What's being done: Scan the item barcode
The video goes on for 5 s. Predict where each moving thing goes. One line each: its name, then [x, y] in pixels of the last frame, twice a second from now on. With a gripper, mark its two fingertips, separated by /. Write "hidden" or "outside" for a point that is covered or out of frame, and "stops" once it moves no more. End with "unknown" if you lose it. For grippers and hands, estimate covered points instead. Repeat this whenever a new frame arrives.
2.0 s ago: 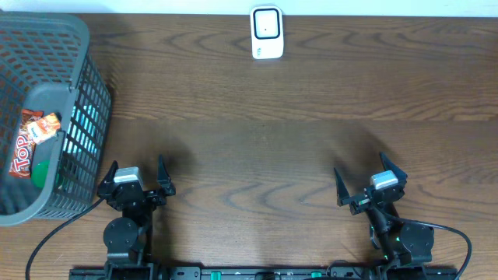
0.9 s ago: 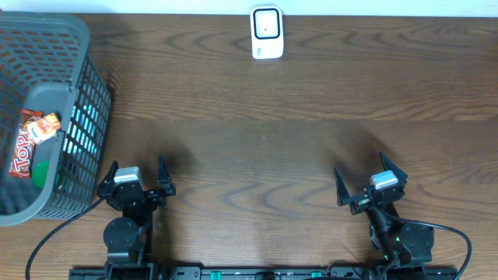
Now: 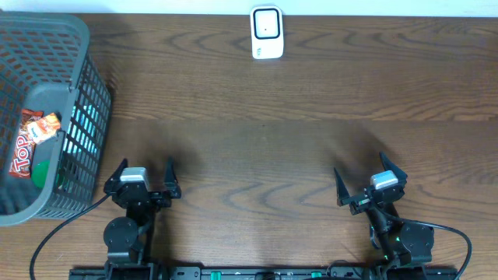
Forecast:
robot's left gripper: [126, 160]/[167, 158] [141, 155]/[181, 160] [137, 110]/[180, 113] [110, 77]/[155, 76] [0, 137]/[21, 94] [13, 184]/[25, 142] [27, 193]/[40, 155] [31, 192]/[45, 155] [42, 192]/[56, 157] [52, 195]/[65, 167] [54, 194]/[64, 170]

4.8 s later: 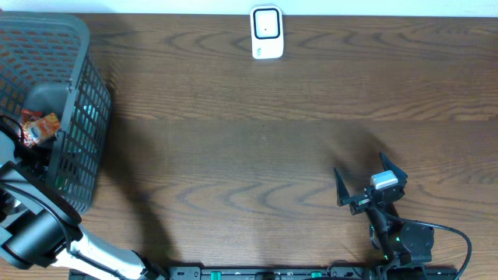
white jar with green lid: hidden hidden hidden [182, 75] [219, 122] [232, 128] stops
robot's left gripper: [54, 194]/[65, 170] [22, 163]/[31, 135] [11, 88]/[13, 55] [174, 77]/[193, 55] [207, 131]/[224, 115] [224, 140]/[235, 121] [230, 144]/[243, 114] [200, 86]/[226, 52] outside/[27, 49] outside/[7, 85] outside/[31, 89]

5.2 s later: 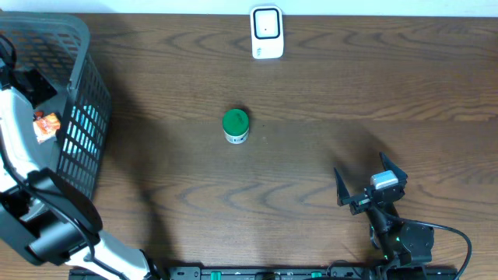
small orange packet: [44, 128] [44, 128] [44, 128] [44, 129] hidden hidden hidden hidden hidden hidden [288, 133]
robot's left gripper: outside/[37, 92] [12, 125]/[47, 105] [29, 130]/[62, 113] [35, 136]/[65, 120] [37, 142]/[58, 126] outside [158, 58]/[180, 40] [282, 111]/[309, 109] [279, 127]/[304, 127] [274, 128]/[299, 128] [273, 109]/[309, 116]

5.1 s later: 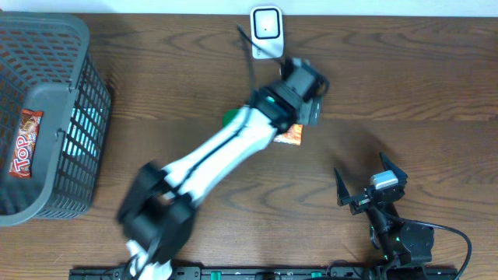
light teal wipes pack: [80, 130] [80, 130] [80, 130] [80, 130] [80, 130] [80, 130] [80, 125] [81, 111] [44, 100] [35, 72] [138, 64]
robot's left gripper: [274, 93]/[311, 101] [66, 43]/[118, 17] outside/[6, 86] [41, 149]/[51, 112] [63, 155]/[71, 121] [70, 157]/[78, 124] [74, 140]/[79, 109] [88, 123]/[89, 122] [58, 127]/[58, 125] [11, 100]/[12, 99] [144, 74]/[145, 73]

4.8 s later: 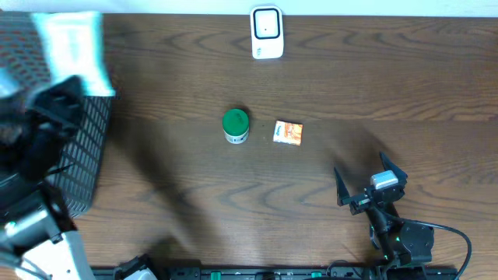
light teal wipes pack: [74, 54] [265, 84] [291, 112] [317, 139] [324, 146] stops
robot's left gripper: [80, 78]/[81, 77] [248, 94]/[250, 93] [305, 133]/[306, 133] [310, 146]/[312, 146] [302, 148]/[320, 148] [311, 130]/[331, 132] [250, 73]/[283, 77] [23, 72]/[63, 42] outside outside/[30, 114] [7, 141]/[46, 127]

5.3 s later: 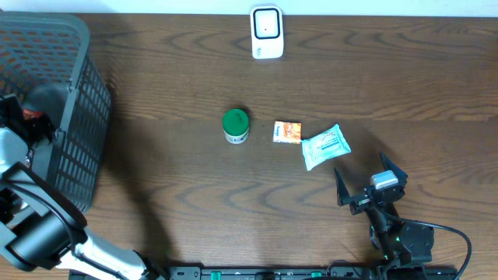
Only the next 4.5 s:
red TOP candy bar: [26, 143] [33, 138] [40, 132] [46, 123] [45, 103] [35, 94] [37, 89] [91, 95] [144, 101] [187, 106]
robot's left gripper: [10, 144]/[47, 131] [11, 153]/[45, 138] [30, 148]/[32, 146] [59, 124]/[61, 122] [50, 107]/[51, 106] [42, 101]/[43, 100] [24, 91]/[26, 89] [17, 58]/[19, 57] [144, 69]/[145, 68] [186, 114]/[188, 114]

